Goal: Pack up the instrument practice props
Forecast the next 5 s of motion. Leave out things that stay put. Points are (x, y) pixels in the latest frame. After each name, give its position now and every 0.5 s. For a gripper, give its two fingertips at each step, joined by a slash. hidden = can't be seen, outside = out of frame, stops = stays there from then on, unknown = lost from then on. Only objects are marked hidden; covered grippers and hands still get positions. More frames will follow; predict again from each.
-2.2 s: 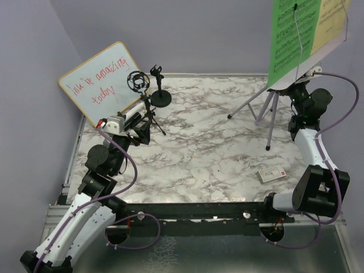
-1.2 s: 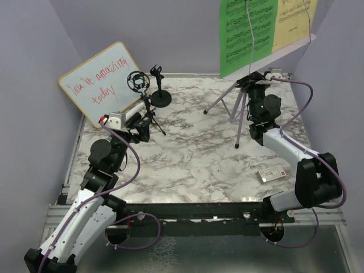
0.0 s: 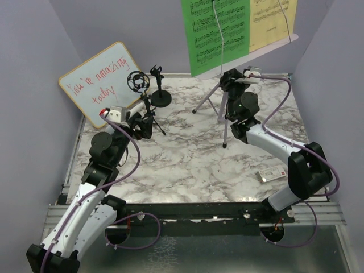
robot's left gripper: (131, 112)/(152, 116) (146, 100)/(165, 105) (153, 77)/(170, 81) (174, 65)/(186, 69) (192, 55)/(200, 61) (197, 55)/(206, 62) (183, 51)/(195, 56) (180, 50)/(194, 54) (187, 50)/(203, 55) (185, 49)/(202, 53) (183, 49)/(200, 53)
robot's right gripper: (225, 67)/(233, 69) (221, 86)/(241, 90) (225, 93)/(244, 89) (216, 65)/(233, 58) (209, 54)/(219, 48) (210, 51)/(215, 48) (211, 49)/(212, 49) (212, 50)/(213, 49) (209, 47)/(215, 43) (204, 42)/(211, 38) (212, 42)/(222, 36)

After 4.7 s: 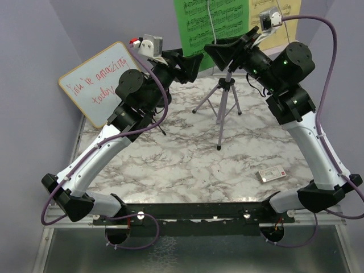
green sheet music: (213, 31) (213, 31) (212, 31) (212, 31) (208, 33) (205, 34) (201, 35) (200, 36) (201, 36) (200, 36) (197, 37)
robot's left gripper: (184, 48)/(201, 53) (183, 49)/(200, 53) (182, 49)/(199, 53) (179, 47)/(196, 50) (177, 51)/(188, 53) (172, 53)/(176, 54) (166, 54)/(184, 59) (172, 44)/(185, 49) (180, 48)/(185, 51) (188, 50)/(190, 51) (176, 49)/(176, 49)
robot's right gripper: (205, 46)/(213, 40) (212, 35)/(222, 29) (208, 31)/(210, 30) (211, 32)/(211, 32) stops

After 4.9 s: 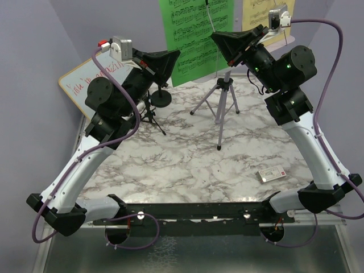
green sheet music: (198, 36) (193, 37) (188, 38) (177, 40) (142, 45) (124, 72) (118, 110) (128, 145) (108, 151) (107, 161) (118, 156)
robot's left gripper: (178, 49)/(178, 49) (175, 51)/(176, 51) (183, 52)/(183, 52) (165, 55)/(165, 55) (136, 72)/(136, 72) (129, 95)/(129, 95) (120, 120)/(120, 120) (118, 143)/(118, 143) (96, 151)/(96, 151) (117, 162)/(117, 162) (132, 163)/(132, 162)
robot's right gripper: (212, 34)/(213, 33) (212, 34)/(213, 33) (212, 34)/(213, 33) (212, 34)/(213, 33) (212, 33)/(213, 33) (208, 38)/(216, 33) (214, 45)/(228, 33) (215, 48)/(234, 35) stops

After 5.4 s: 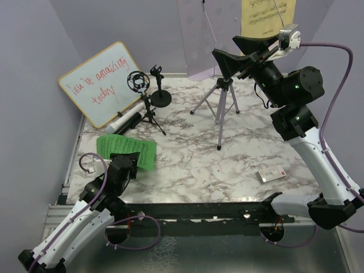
green sheet music: (126, 152) (128, 153) (129, 154) (130, 155) (140, 161) (143, 167) (138, 169) stops
robot's left gripper: (137, 162)/(138, 153) (148, 155)/(157, 146) (147, 148)/(160, 143) (140, 142)/(155, 136) (145, 148)/(159, 141) (155, 160)/(169, 153) (146, 155)/(161, 148) (145, 142)/(161, 135) (139, 118)/(158, 116) (133, 120)/(154, 120) (134, 121)/(154, 121)
robot's right gripper: (214, 50)/(234, 37) (214, 50)/(234, 37) (213, 54)/(233, 42) (215, 74)/(234, 60) (220, 83)/(239, 67) (221, 85)/(241, 68) (221, 83)/(241, 68) (227, 86)/(250, 79) (226, 92)/(247, 88) (220, 79)/(236, 74) (220, 70)/(224, 68)

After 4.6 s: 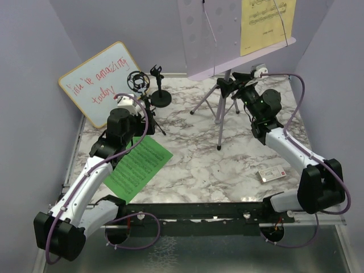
lilac tripod music stand: (231, 56) (230, 56) (228, 52) (228, 52) (228, 51) (229, 50) (229, 50) (229, 50) (229, 50) (228, 52) (223, 57)
yellow sheet music: (267, 24) (266, 24) (264, 23) (264, 25) (264, 26) (264, 28) (264, 28) (264, 28) (264, 28) (264, 30) (258, 33)
robot's left gripper: (133, 121)/(154, 121) (134, 122)/(154, 122) (132, 122)/(152, 121) (130, 122)/(151, 121) (130, 121)/(150, 120) (133, 121)/(154, 121) (150, 119)/(168, 120) (182, 112)/(199, 117) (199, 97)/(213, 104) (208, 102)/(209, 103) (202, 110)/(202, 111)
robot's right gripper: (219, 78)/(233, 72) (220, 70)/(224, 68) (219, 64)/(224, 64) (218, 61)/(223, 62) (215, 61)/(224, 64) (205, 63)/(228, 66) (205, 105)/(226, 100) (260, 93)/(278, 100) (283, 64)/(302, 73) (285, 68)/(306, 75) (286, 70)/(308, 72)

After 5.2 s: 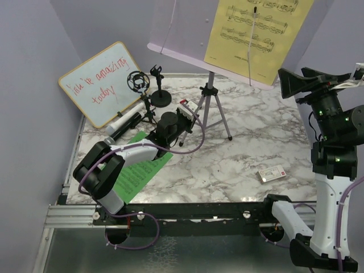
lilac tripod music stand: (220, 59) (216, 61) (216, 61) (216, 61) (216, 61) (216, 62) (216, 62) (215, 62) (213, 61) stops
yellow sheet music: (255, 35) (251, 36) (251, 36) (251, 36) (251, 36) (251, 36) (253, 35) (257, 36) (262, 37) (266, 38) (286, 38)
robot's left gripper: (197, 113)/(198, 114) (189, 107)/(199, 113) (196, 88)/(209, 95) (219, 66)/(233, 72) (235, 48)/(250, 52) (249, 45)/(254, 46) (249, 47)/(249, 47) (245, 49)/(245, 49) (236, 43)/(236, 43) stops
robot's right gripper: (281, 68)/(303, 67) (273, 53)/(292, 48) (263, 49)/(283, 42) (259, 49)/(279, 42) (258, 49)/(279, 41) (257, 48)/(278, 39) (256, 44)/(278, 36) (265, 46)/(289, 38) (269, 53)/(291, 44) (274, 53)/(278, 51) (295, 53)/(296, 53)

